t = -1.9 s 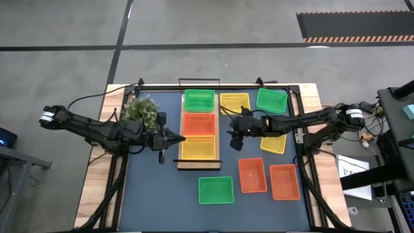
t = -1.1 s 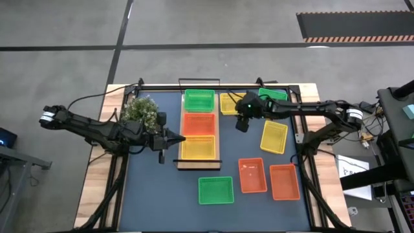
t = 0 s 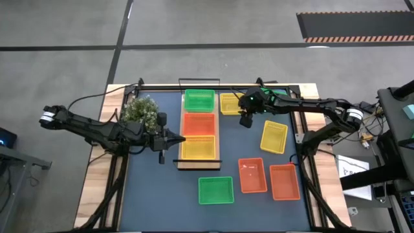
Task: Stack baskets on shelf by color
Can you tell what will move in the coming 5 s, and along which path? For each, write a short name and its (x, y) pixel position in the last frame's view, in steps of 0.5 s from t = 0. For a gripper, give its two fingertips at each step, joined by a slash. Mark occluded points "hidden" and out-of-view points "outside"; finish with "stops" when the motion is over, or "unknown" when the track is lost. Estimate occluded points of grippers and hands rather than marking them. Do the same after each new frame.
yellow plastic basket: (235, 104) (235, 104) (235, 104) (237, 105) (229, 110) (207, 124) (198, 138) (197, 143) (197, 146) stops
robot's left gripper: (185, 139)/(185, 139) (185, 139)/(185, 139) (185, 138)/(185, 138) (185, 138)/(185, 138) (185, 138)/(185, 138) (179, 134)/(179, 134) (175, 134)/(175, 134) stops
robot's right gripper: (237, 110)/(239, 105) (236, 111)/(238, 105) (234, 114)/(236, 109) (236, 112)/(236, 112) (229, 123)/(229, 123) (207, 135)/(207, 135) (198, 151)/(198, 151) (198, 153)/(198, 153) (198, 154)/(198, 150) (197, 151)/(197, 148) (197, 151)/(197, 150)

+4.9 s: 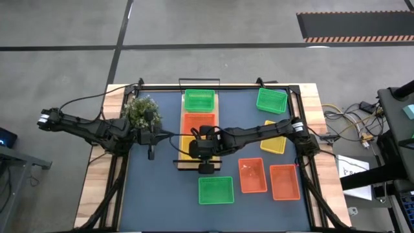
green plastic basket: (272, 100) (272, 100) (272, 100) (272, 100) (272, 100) (272, 100) (272, 100) (265, 101) (255, 101) (237, 99) (207, 94)
robot's left gripper: (174, 134)/(174, 134) (174, 134)/(174, 134) (178, 134)/(178, 135) (182, 136)/(182, 136) (182, 135)/(182, 135) (182, 135)/(182, 135) (182, 135)/(182, 135) (182, 135)/(182, 135) (180, 133)/(180, 133) (176, 131)/(176, 131) (175, 131)/(175, 131)
robot's right gripper: (198, 151)/(198, 151) (199, 150)/(199, 150) (206, 149)/(206, 149) (219, 131)/(219, 131) (255, 110)/(255, 110) (259, 105)/(262, 104) (262, 110)/(267, 105) (264, 108)/(264, 108) (255, 106)/(255, 106) (220, 107)/(220, 107) (199, 102)/(199, 102)

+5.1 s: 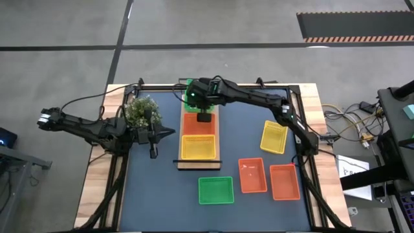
robot's right gripper: (199, 101)/(199, 101) (198, 101)/(198, 101) (198, 104)/(198, 101) (209, 98)/(209, 96) (218, 99)/(218, 99) (216, 100)/(216, 100) (218, 119)/(218, 119) (235, 160)/(235, 160) (244, 185)/(245, 184) (239, 187)/(245, 183) (239, 186)/(243, 182)

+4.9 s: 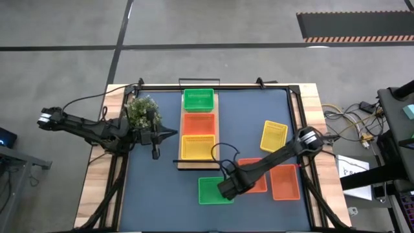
orange plastic basket: (252, 175) (249, 170) (250, 161) (238, 145) (226, 128) (214, 114) (206, 113) (201, 114) (200, 115) (201, 116) (199, 119)
robot's right gripper: (238, 186)/(243, 182) (240, 182)/(240, 182) (247, 174)/(247, 174) (243, 143)/(243, 143) (232, 129)/(232, 129) (217, 126)/(217, 126) (209, 122)/(209, 122) (203, 124)/(203, 124) stops

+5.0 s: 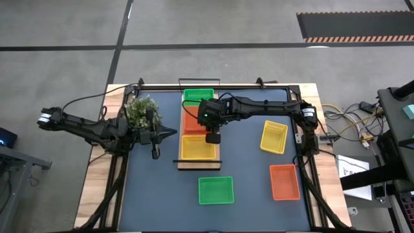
robot's left gripper: (177, 131)/(177, 131) (177, 131)/(177, 131) (177, 131)/(177, 131) (177, 131)/(177, 131) (177, 132)/(177, 132) (183, 136)/(183, 136) stops
robot's right gripper: (205, 126)/(205, 122) (201, 110)/(201, 108) (199, 109)/(199, 109) (200, 111)/(200, 111) (214, 141)/(214, 141) (230, 156)/(230, 156) (247, 140)/(247, 140) (253, 136)/(254, 135) (251, 139)/(254, 137) (234, 177)/(234, 173) (225, 204)/(224, 201)

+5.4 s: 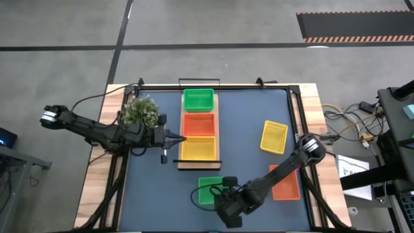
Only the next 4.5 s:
green plastic basket: (216, 190) (216, 190) (211, 199) (208, 177) (206, 151) (204, 129) (200, 111) (197, 96) stops
robot's left gripper: (186, 139)/(186, 139) (185, 140)/(185, 140) (184, 139)/(184, 139) (181, 137)/(181, 138) (177, 135)/(177, 135) stops
robot's right gripper: (223, 208)/(223, 202) (224, 206)/(224, 202) (221, 210)/(221, 210) (223, 212)/(223, 212) (222, 181)/(222, 181) (213, 127)/(213, 127) (206, 106)/(206, 106) stops

